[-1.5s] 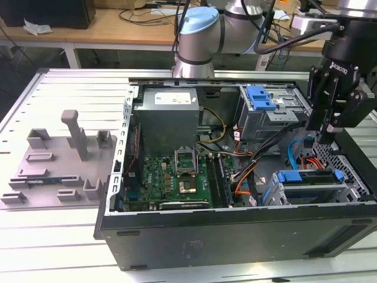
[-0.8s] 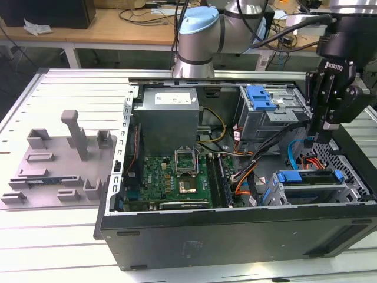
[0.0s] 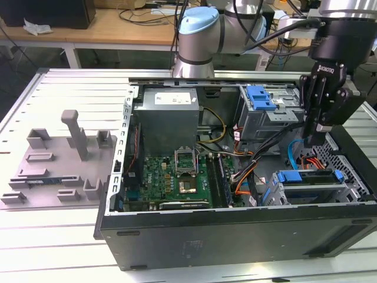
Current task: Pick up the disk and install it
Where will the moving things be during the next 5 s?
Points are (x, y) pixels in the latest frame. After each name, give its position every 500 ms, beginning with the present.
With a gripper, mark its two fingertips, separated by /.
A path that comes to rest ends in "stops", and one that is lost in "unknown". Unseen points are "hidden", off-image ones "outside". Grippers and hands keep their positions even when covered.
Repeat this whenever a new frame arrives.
gripper: (307, 137)/(314, 143) (306, 138)/(312, 144) (304, 137)/(310, 143) (305, 138)/(311, 144) (305, 138)/(311, 144) (305, 139)/(309, 142) (307, 145)/(309, 147) (309, 149)/(311, 151) (310, 152)/(312, 154) (312, 158)/(314, 160) (313, 158)/(314, 161)

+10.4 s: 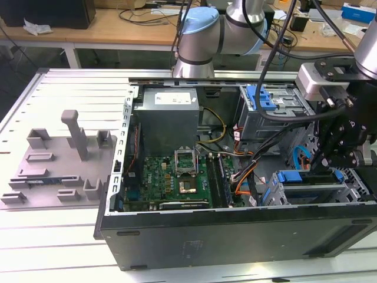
gripper: (316, 164)/(317, 167) (316, 164)/(317, 167) (316, 164)/(318, 168) (316, 165)/(317, 168) (315, 166)/(316, 169) (314, 167)/(315, 170) (313, 169)/(314, 172) (312, 164)/(317, 175) (318, 154)/(324, 167) (326, 141)/(334, 155) (333, 141)/(335, 145)

